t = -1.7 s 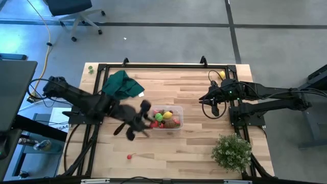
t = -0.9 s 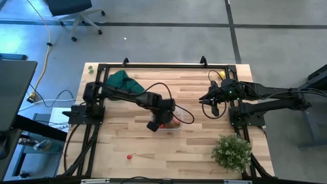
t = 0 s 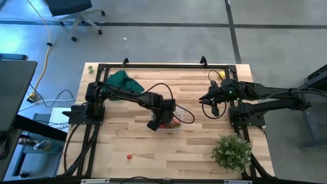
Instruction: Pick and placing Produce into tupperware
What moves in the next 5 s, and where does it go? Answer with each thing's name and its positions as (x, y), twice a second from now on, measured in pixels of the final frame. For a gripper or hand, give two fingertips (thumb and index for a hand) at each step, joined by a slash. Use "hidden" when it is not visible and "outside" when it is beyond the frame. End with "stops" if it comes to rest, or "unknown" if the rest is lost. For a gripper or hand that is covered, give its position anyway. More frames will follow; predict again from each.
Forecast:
robot's left gripper: (167, 119)/(163, 125) (160, 121)/(156, 125) (138, 135)/(135, 139) (132, 150)/(129, 155) (128, 148)/(128, 154) (128, 152)/(128, 159) (130, 152)/(129, 161) (130, 152)/(129, 161) (130, 153)/(129, 160) (129, 153)/(129, 158) (129, 153)/(129, 157)

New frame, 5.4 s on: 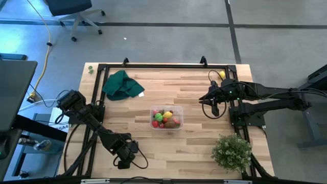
robot's left gripper: (129, 153)/(129, 157) (134, 145)/(134, 149) (154, 120)/(154, 124) (162, 115)/(161, 118) (165, 117)/(163, 120) (166, 119)/(165, 122) (167, 119)/(164, 124) (169, 114)/(166, 120) (167, 93)/(164, 99) (158, 85)/(157, 90) (141, 92)/(141, 97)

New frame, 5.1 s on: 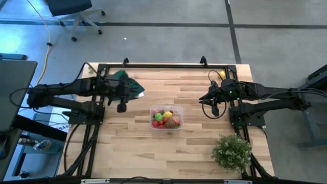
robot's right gripper: (199, 102)/(199, 100) (199, 102)/(199, 100) (199, 102)/(199, 100) (198, 102)/(198, 100) (196, 81)/(197, 81) (201, 61)/(203, 61) (203, 57)/(205, 57) (216, 61)/(218, 61) (217, 75)/(218, 76) (220, 78)/(221, 79) (221, 77)/(224, 78)

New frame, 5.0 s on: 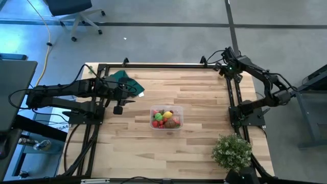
robot's right gripper: (221, 77)/(224, 78) (216, 74)/(221, 78) (210, 75)/(214, 79) (211, 73)/(211, 73) (202, 72)/(203, 73) (197, 70)/(197, 71) (204, 71)/(205, 71) (196, 78)/(197, 79) (199, 74)/(199, 74) (174, 63)/(174, 63) (181, 53)/(181, 53)

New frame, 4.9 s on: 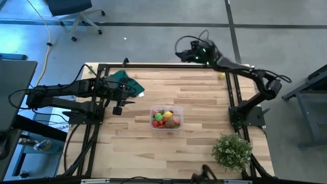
green potted plant: (232, 151) (232, 151) (232, 151) (232, 151) (232, 150) (234, 149) (235, 147) stops
human hand: outside outside outside outside outside (238, 182)/(226, 179) (238, 181)/(227, 175) (238, 178)/(226, 172) (237, 179)/(226, 173) (237, 180)/(225, 174) outside
robot's right gripper: (175, 53)/(175, 53) (216, 48)/(216, 48) (214, 61)/(214, 61) (222, 76)/(222, 76) (222, 74)/(222, 74) (218, 77)/(218, 77) (219, 74)/(219, 74) (221, 70)/(221, 70) (223, 71)/(223, 71) (223, 73)/(223, 73) (219, 77)/(219, 77)

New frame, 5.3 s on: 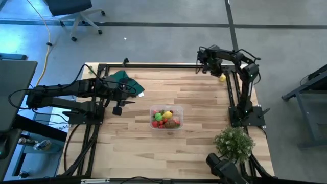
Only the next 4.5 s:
yellow lemon: (222, 77) (219, 76) (215, 76) hidden hidden hidden (199, 70) (199, 72) (197, 79) (200, 84)
human hand: outside (230, 183)/(223, 180) (234, 182)/(222, 176) outside outside outside (211, 182)/(203, 176) (211, 182)/(203, 177) outside outside
robot's right gripper: (219, 78)/(219, 78) (225, 76)/(225, 76) (221, 76)/(221, 76) (213, 75)/(213, 75) (201, 74)/(201, 74) (191, 66)/(191, 66) (199, 63)/(199, 63) (200, 70)/(200, 70) (192, 76)/(192, 76) (186, 84)/(186, 84)

